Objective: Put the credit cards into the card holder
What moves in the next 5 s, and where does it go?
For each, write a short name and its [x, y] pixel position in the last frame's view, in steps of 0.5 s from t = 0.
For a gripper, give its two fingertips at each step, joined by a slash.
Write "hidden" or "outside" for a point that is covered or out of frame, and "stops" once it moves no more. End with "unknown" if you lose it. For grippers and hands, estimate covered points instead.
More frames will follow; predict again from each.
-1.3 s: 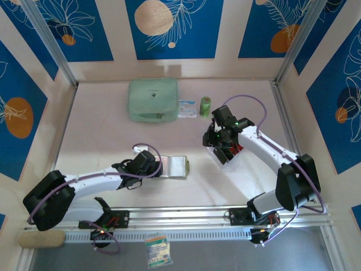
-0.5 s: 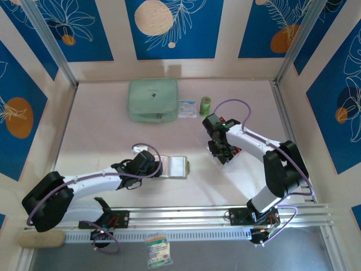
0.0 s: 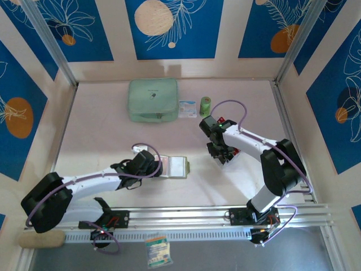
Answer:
black credit card: [220, 156] [208, 154] [196, 152] [183, 152] [172, 159] [172, 160] [171, 161] [171, 163] [170, 164] stops
robot's right gripper: [220, 154]/[224, 153] [222, 152]/[222, 152] [212, 142]/[212, 142] [185, 153]/[185, 153] [177, 158]/[177, 158] [177, 159]/[177, 159] [176, 160]/[176, 160] [176, 162]/[176, 162] stops

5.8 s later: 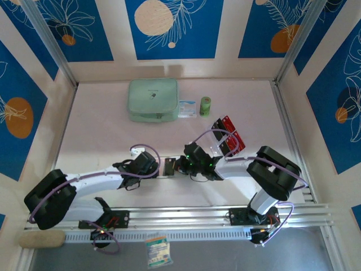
black credit card: [169, 167] [167, 167] [165, 167] [164, 167] [162, 167] stops
robot's left gripper: [134, 169]/[153, 168] [134, 169]/[153, 168] [134, 169]/[153, 167] [134, 169]/[153, 167] [133, 168]/[153, 167] [132, 170]/[152, 167] [132, 170]/[152, 167] [129, 167]/[148, 164] [128, 168]/[148, 164] [136, 158]/[156, 155] [147, 154]/[166, 151]
robot's right gripper: [176, 166]/[176, 166] [171, 165]/[172, 166] [172, 161]/[174, 161] [168, 164]/[169, 164] [165, 164]/[165, 164] [167, 160]/[167, 160] [169, 165]/[169, 165] [166, 166]/[166, 166] [166, 166]/[166, 166] [168, 160]/[168, 160] [178, 152]/[178, 152]

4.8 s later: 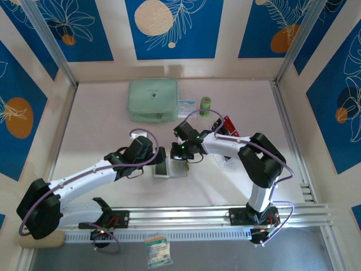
robot's left gripper: [142, 155]/[161, 152] [154, 155]/[173, 154] [152, 164]/[170, 164] [151, 166]/[169, 166] [151, 166]/[167, 166] [151, 166]/[167, 166] [151, 166]/[167, 166] [151, 165]/[167, 166] [147, 159]/[165, 159] [138, 162]/[157, 161] [139, 164]/[158, 163]
robot's right gripper: [173, 157]/[174, 157] [178, 152]/[178, 152] [179, 158]/[179, 158] [175, 159]/[175, 159] [174, 159]/[174, 159] [174, 157]/[179, 158] [173, 159]/[178, 160] [172, 159]/[177, 160] [165, 156]/[174, 158] [154, 158]/[163, 161] [154, 158]/[163, 161]

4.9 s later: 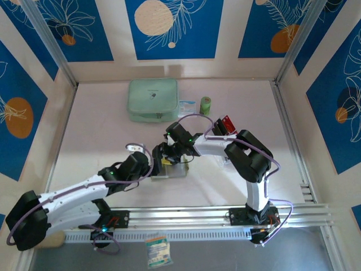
black credit card: [226, 151] [226, 151] [226, 151] [226, 151] [226, 151] [226, 151] [225, 150] [207, 154] [189, 158] [175, 160] [171, 160]
robot's left gripper: [138, 163]/[157, 162] [139, 167]/[158, 166] [138, 169]/[157, 168] [138, 169]/[157, 168] [137, 169]/[157, 168] [137, 169]/[157, 168] [137, 169]/[157, 168] [136, 169]/[156, 168] [132, 170]/[152, 168] stops
robot's right gripper: [154, 158]/[162, 161] [154, 158]/[163, 161] [156, 151]/[165, 155] [192, 137]/[201, 139] [223, 142]/[231, 143] [226, 145]/[232, 145] [227, 147]/[229, 146] [221, 143]/[222, 143] [193, 146]/[193, 146] [177, 156]/[178, 156] [175, 156]/[175, 156]

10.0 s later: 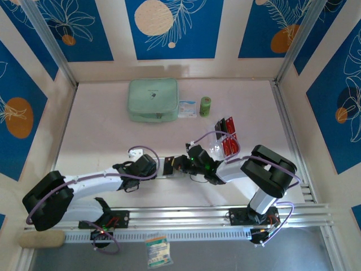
black credit card: [168, 165] [168, 166] [167, 167] [167, 167] [167, 167] [165, 167] [165, 167] [164, 167] [159, 168] stops
robot's right gripper: [174, 162]/[174, 162] [174, 163]/[174, 163] [173, 163]/[173, 163] [173, 164]/[174, 164] [173, 163]/[173, 163] [170, 163]/[170, 163] [170, 159]/[171, 159] [171, 164]/[171, 164] [163, 165]/[163, 165] stops

